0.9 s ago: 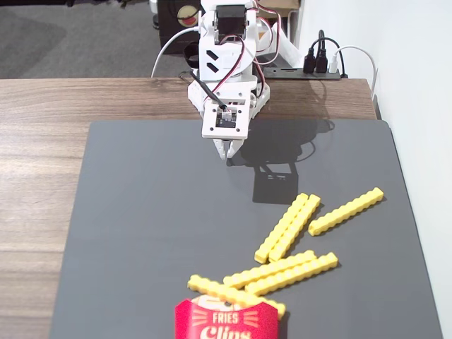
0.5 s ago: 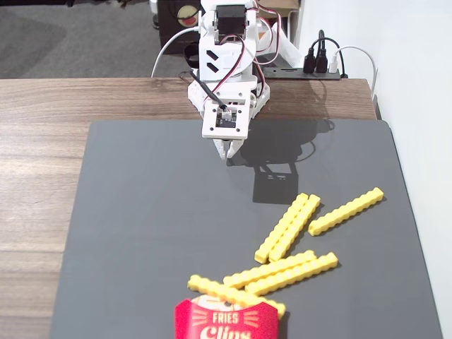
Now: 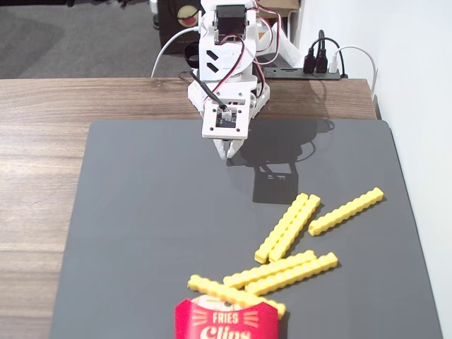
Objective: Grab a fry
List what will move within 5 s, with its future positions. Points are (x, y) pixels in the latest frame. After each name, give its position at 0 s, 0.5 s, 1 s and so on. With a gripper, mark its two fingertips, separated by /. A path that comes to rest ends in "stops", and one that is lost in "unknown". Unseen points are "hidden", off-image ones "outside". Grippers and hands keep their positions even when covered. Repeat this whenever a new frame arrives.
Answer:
gripper: (226, 158)/(226, 158) (227, 158)/(228, 158) (231, 149)/(231, 149) (258, 145)/(258, 145) (279, 150)/(279, 150) (301, 164)/(315, 166) (323, 190)/(344, 196) (331, 203)/(352, 210) (341, 202)/(361, 209) (354, 203)/(372, 209) (353, 201)/(358, 203)

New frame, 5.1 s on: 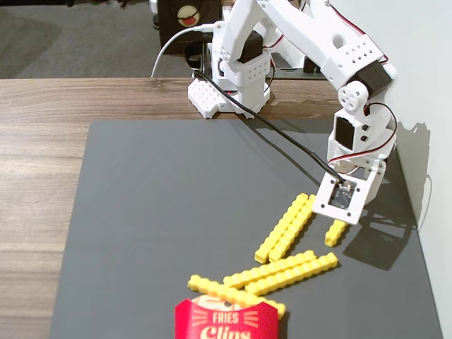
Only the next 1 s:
yellow crinkle fry: (349, 210) (314, 199) (268, 171)
gripper: (353, 201)/(358, 203) (314, 186)/(320, 187) (269, 160)/(275, 161)

